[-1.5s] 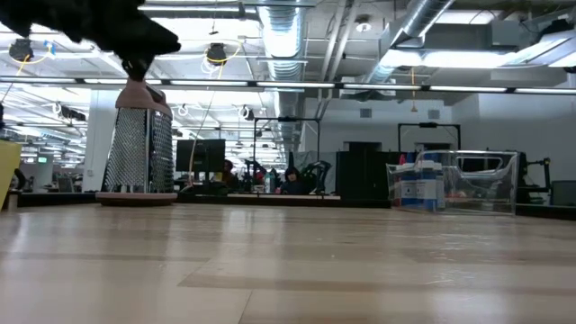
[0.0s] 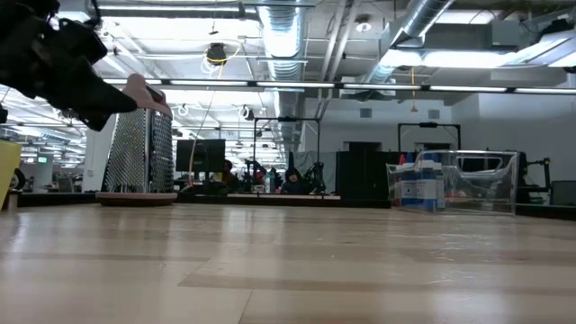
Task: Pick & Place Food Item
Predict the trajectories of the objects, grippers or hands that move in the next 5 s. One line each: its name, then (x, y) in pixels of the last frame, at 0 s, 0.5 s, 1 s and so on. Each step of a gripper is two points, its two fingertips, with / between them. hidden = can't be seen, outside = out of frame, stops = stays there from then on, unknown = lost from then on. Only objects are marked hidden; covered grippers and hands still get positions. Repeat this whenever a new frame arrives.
robot's left gripper: (137, 107)/(136, 106) (140, 106)/(140, 106) (140, 105)/(140, 105) (144, 102)/(144, 102) (147, 107)/(147, 107) (147, 110)/(147, 109) (147, 110)/(147, 110) (147, 110)/(147, 110) (147, 109)/(147, 109) (147, 97)/(147, 97) (147, 100)/(147, 100)
robot's right gripper: outside outside outside/(283, 18) (388, 28)/(377, 44) (447, 63)/(435, 74) (470, 65)/(457, 76) stops

